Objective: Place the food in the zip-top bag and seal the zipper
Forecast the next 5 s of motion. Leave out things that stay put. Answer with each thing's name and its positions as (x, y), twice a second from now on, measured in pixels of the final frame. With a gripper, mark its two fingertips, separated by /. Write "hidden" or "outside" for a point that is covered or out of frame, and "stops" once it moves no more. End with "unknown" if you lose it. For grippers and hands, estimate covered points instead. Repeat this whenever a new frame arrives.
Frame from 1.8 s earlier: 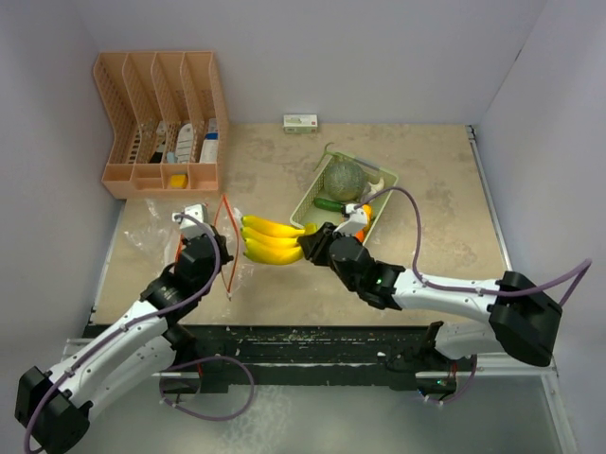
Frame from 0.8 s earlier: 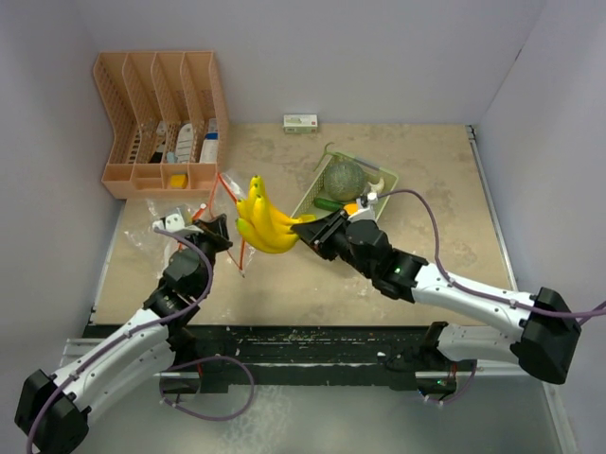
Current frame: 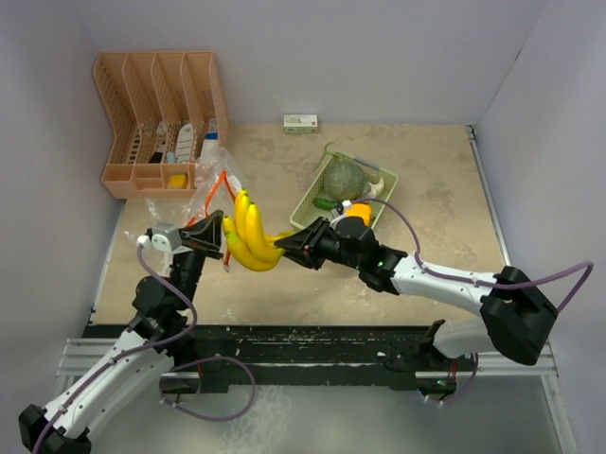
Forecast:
yellow banana bunch: (252, 236) (258, 237) (265, 238) (277, 230) (281, 234) (261, 244) (255, 241) (258, 253) (267, 256) (274, 239) (269, 249)
clear zip-top bag with orange zipper: (212, 197) (208, 193) (203, 188) (215, 208) (213, 235) (216, 234) (213, 228) (208, 214) (218, 218) (217, 225) (210, 237)
robot's left gripper: (221, 210)/(221, 210) (227, 209)/(227, 209) (222, 200)/(222, 200) (222, 205)/(222, 205) (224, 218)/(224, 218) (231, 224)/(231, 224) (227, 223)/(227, 223) (229, 223)/(229, 223) (243, 227)/(243, 227) (251, 234)/(251, 234) (258, 237)/(258, 237)
robot's right gripper: (277, 244)/(280, 250) (286, 230)/(290, 234) (289, 236)/(294, 239) (306, 230)/(311, 232) (307, 230)/(313, 232) (287, 241)/(293, 243) (279, 239)/(284, 243) (283, 251)/(289, 255) (291, 250)/(297, 253) (303, 228)/(311, 230) (297, 229)/(306, 230)

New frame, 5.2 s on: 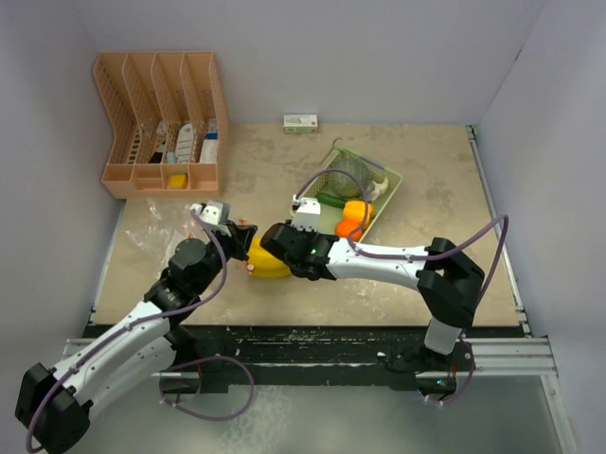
yellow banana bunch: (266, 257) (269, 256) (288, 238) (270, 239) (265, 242) (261, 245) (257, 245) (257, 247) (253, 254) (252, 252) (258, 239)
clear zip-top bag with orange zipper: (206, 242) (197, 228) (203, 243) (203, 243) (199, 243) (195, 242) (191, 240) (190, 239) (201, 230) (218, 219) (229, 214)
robot's left gripper: (256, 225)/(256, 225) (235, 226)/(235, 226) (237, 237)/(237, 237) (238, 237)/(238, 237) (235, 237)/(235, 237) (233, 237)/(233, 237) (228, 230)/(228, 230) (227, 231)/(227, 231) (235, 228)/(235, 228) (248, 236)/(248, 236) (254, 237)/(254, 237)
robot's right gripper: (291, 243)/(300, 244) (302, 247)/(310, 247) (324, 231)/(332, 232) (299, 232)/(307, 233) (287, 237)/(294, 238) (286, 249)/(293, 250) (281, 244)/(289, 245) (283, 247)/(290, 248) (276, 253)/(284, 253) (279, 247)/(287, 246) (283, 230)/(292, 230)

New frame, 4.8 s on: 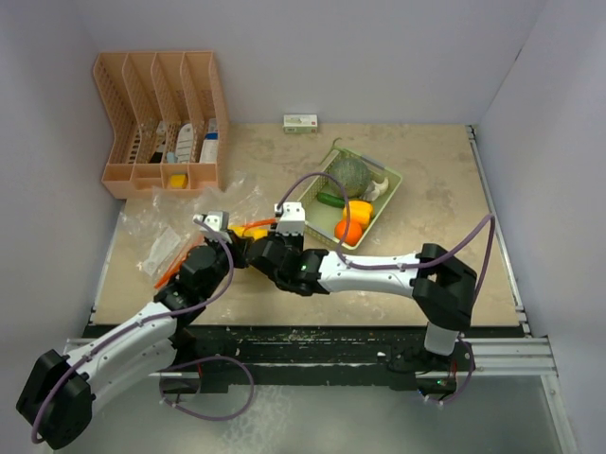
yellow banana bunch: (254, 243) (265, 231) (263, 222) (257, 213) (255, 201) (258, 189) (258, 184) (258, 178) (260, 174) (262, 180) (264, 202)
clear zip-top bag with orange zipper: (230, 213) (228, 215) (230, 214) (231, 208) (233, 197) (240, 186) (237, 181) (235, 175) (235, 172) (237, 178) (239, 199)
robot's left gripper: (252, 237)/(252, 237) (255, 241)/(255, 241) (259, 241)/(259, 241) (258, 239)/(258, 239) (269, 229)/(269, 229) (284, 222)/(284, 222) (278, 213)/(291, 223) (282, 210)/(297, 226) (272, 207)/(287, 225) (271, 205)/(288, 226) (245, 182)/(263, 218)
robot's right gripper: (281, 236)/(289, 236) (295, 217)/(303, 218) (288, 221)/(296, 223) (285, 215)/(292, 218) (280, 207)/(285, 210) (281, 198)/(285, 202) (281, 195)/(284, 199) (279, 191)/(281, 195) (281, 189)/(284, 192) (286, 189)/(289, 192) (289, 210)/(293, 213)

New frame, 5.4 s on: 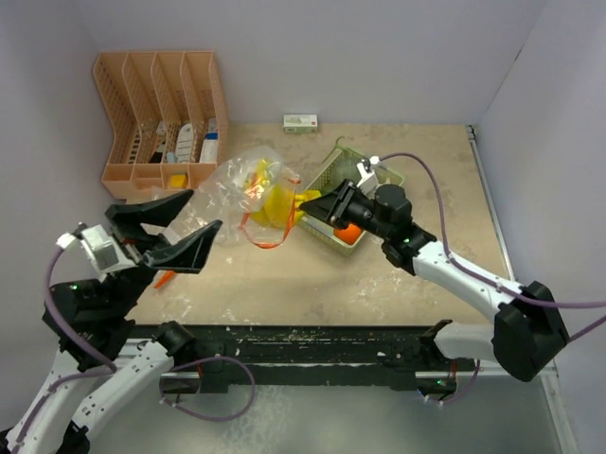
yellow banana bunch: (276, 199) (291, 192) (288, 201) (285, 213) (288, 216) (286, 218) (287, 225) (293, 227) (290, 228) (293, 220) (296, 210)
clear zip-top bag with orange zipper: (242, 199) (262, 203) (263, 225) (272, 241) (284, 238) (287, 231) (293, 221) (305, 216) (297, 216) (287, 214) (277, 211)
robot's left gripper: (193, 189)/(220, 217) (143, 201)/(170, 212) (189, 208)/(215, 221) (219, 212)/(238, 240) (231, 212)/(248, 253) (245, 204)/(262, 246) (242, 199)/(260, 243) (265, 201)/(271, 215) (260, 213)/(260, 213) (245, 231)/(245, 231) (243, 240)/(243, 240)
robot's right gripper: (302, 205)/(305, 208) (320, 198)/(323, 199) (317, 210)/(319, 211) (313, 216)/(314, 217) (311, 219)/(312, 220) (310, 220)/(311, 220) (309, 226)/(311, 227) (311, 227)/(313, 228) (310, 229)/(313, 230) (317, 214)/(318, 215) (327, 206)/(329, 207)

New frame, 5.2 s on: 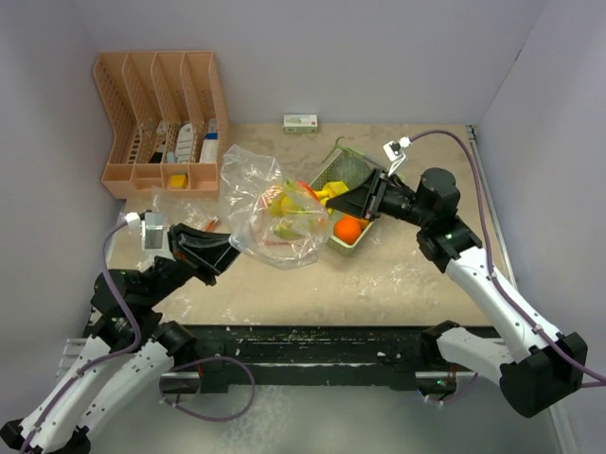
yellow banana bunch: (298, 205) (300, 201) (312, 194) (295, 187) (291, 169) (276, 195) (256, 232) (245, 230) (240, 211) (234, 192) (232, 185)
clear zip-top bag with orange zipper: (273, 210) (274, 212) (304, 192) (289, 185) (287, 166) (275, 190) (252, 227) (239, 226) (235, 206) (232, 187) (230, 179)
robot's left gripper: (252, 235)/(252, 235) (259, 242)/(259, 242) (278, 230)/(278, 230) (289, 232)/(289, 232) (290, 244)/(291, 249) (235, 228)/(247, 249) (242, 228)/(256, 244) (246, 243)/(260, 252) (233, 259)/(253, 266) (235, 240)/(261, 241) (230, 220)/(257, 217)
robot's right gripper: (328, 200)/(331, 200) (322, 199)/(322, 200) (327, 196)/(323, 198) (311, 179)/(310, 180) (306, 164)/(309, 164) (322, 181)/(329, 180) (275, 227)/(283, 224) (273, 221)/(282, 219) (282, 210)/(291, 210) (270, 180)/(279, 181) (268, 182)/(277, 183)

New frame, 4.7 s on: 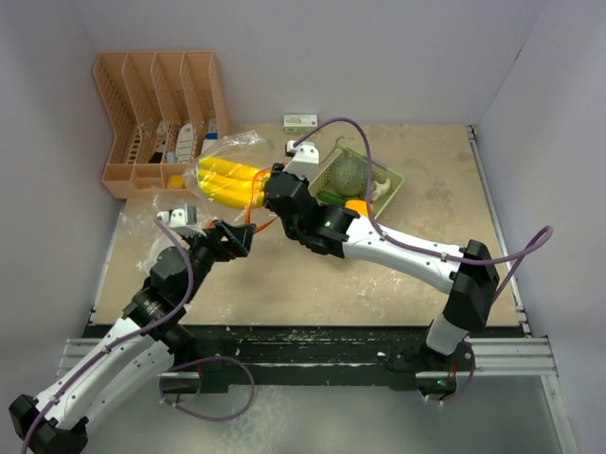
yellow banana bunch: (232, 184) (232, 186) (234, 189) (244, 215) (254, 246) (257, 250) (253, 256) (257, 250) (265, 237) (268, 232) (271, 236)
clear zip-top bag with orange zipper: (230, 178) (230, 179) (233, 183) (242, 210) (252, 242) (256, 247) (252, 252) (256, 246) (264, 234) (266, 227) (269, 230)
robot's left gripper: (226, 226)/(254, 225) (237, 223)/(260, 221) (257, 222)/(257, 222) (253, 232)/(253, 232) (258, 238)/(258, 238) (255, 230)/(255, 230) (255, 231)/(255, 231) (256, 231)/(256, 231) (256, 235)/(256, 235) (245, 249)/(245, 249) (233, 245)/(251, 244)
robot's right gripper: (269, 182)/(278, 182) (268, 184)/(277, 184) (270, 186)/(279, 187) (282, 211)/(300, 211) (287, 219)/(314, 214) (293, 245)/(311, 242) (292, 234)/(307, 235) (278, 244)/(290, 244) (289, 243)/(289, 243) (296, 211)/(297, 211) (292, 227)/(292, 227)

